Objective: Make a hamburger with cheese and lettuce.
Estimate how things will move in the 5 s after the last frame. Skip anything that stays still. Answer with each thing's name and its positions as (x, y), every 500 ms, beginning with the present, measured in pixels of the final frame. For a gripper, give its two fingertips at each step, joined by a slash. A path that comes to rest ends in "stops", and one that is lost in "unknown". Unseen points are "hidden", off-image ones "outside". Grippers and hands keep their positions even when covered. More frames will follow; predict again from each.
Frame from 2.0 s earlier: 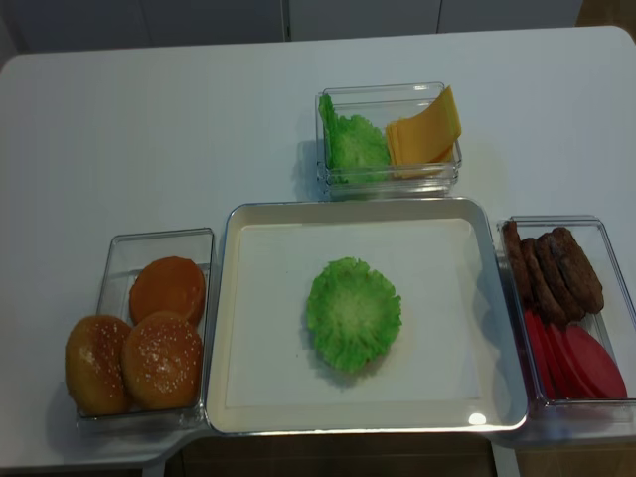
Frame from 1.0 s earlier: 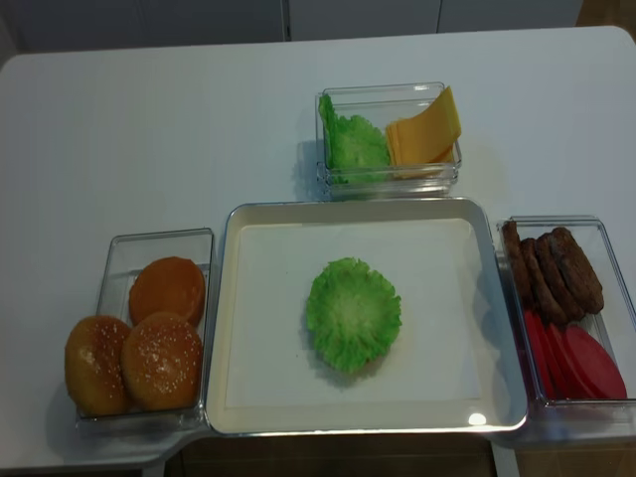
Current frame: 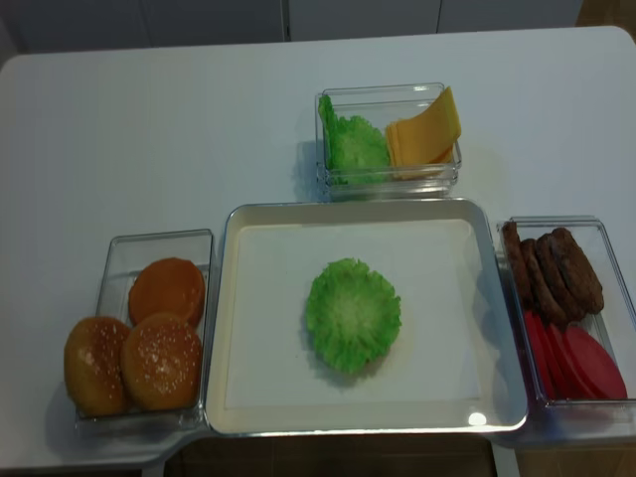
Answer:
black robot gripper: outside outside (604, 331)/(598, 301) (555, 351)/(546, 320) (531, 357)/(528, 326) (530, 353)/(533, 328) (529, 349)/(539, 330) (530, 342)/(542, 331) (529, 342)/(543, 333) stops

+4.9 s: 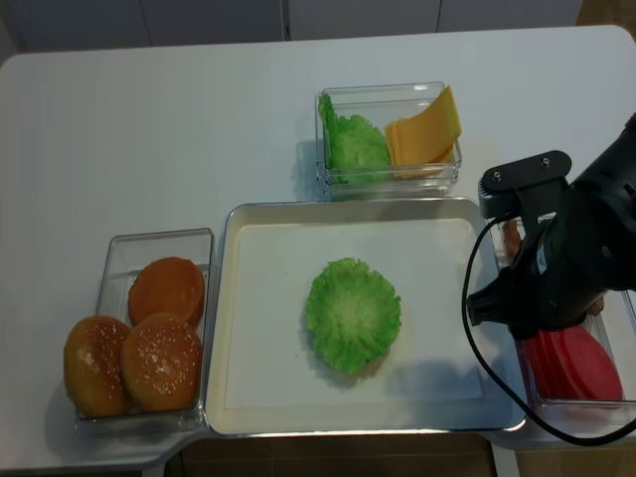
red tomato slice: (539, 353) (541, 353) (542, 353) (543, 349) (536, 315) (518, 292) (467, 292) (408, 303) (389, 260) (383, 253) (379, 271)
black robot gripper: (525, 339)/(539, 332) (530, 338)/(540, 333) (532, 336)/(541, 332) (537, 326)/(547, 322) (530, 285)/(541, 281) (512, 258)/(523, 254) (462, 263)/(473, 259) (402, 286)/(414, 282) (382, 252)/(394, 247) (376, 247)/(388, 242) (371, 264)/(383, 259)

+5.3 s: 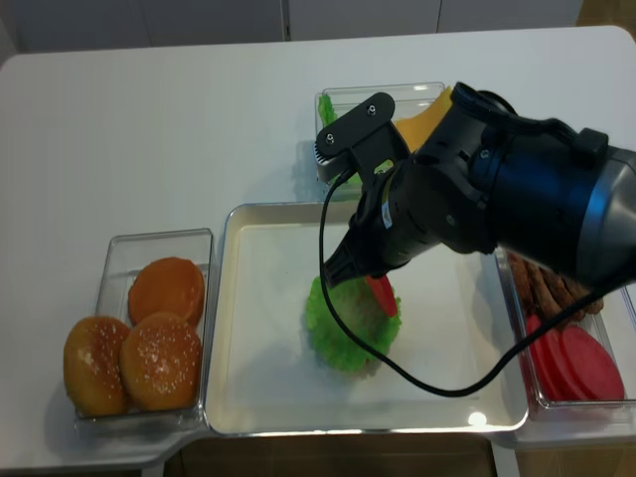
red tomato slice: (377, 282) (379, 282) (379, 283) (379, 284) (377, 287) (375, 290) (370, 298) (363, 309) stops
black robot gripper: (369, 274)/(381, 269) (371, 275)/(383, 270) (371, 277)/(382, 271) (371, 279)/(382, 272) (367, 284)/(383, 269) (364, 290)/(385, 265) (359, 298)/(383, 270) (356, 305)/(381, 274) (387, 281)/(394, 239) (442, 257)/(438, 207) (540, 230)/(540, 179)

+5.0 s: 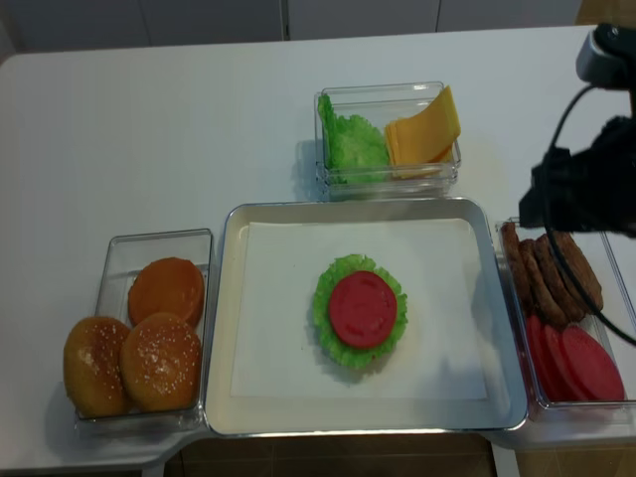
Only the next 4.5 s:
black robot gripper: (548, 228)/(549, 177) (570, 317)/(564, 277) (598, 366)/(596, 338) outside outside outside outside outside outside outside

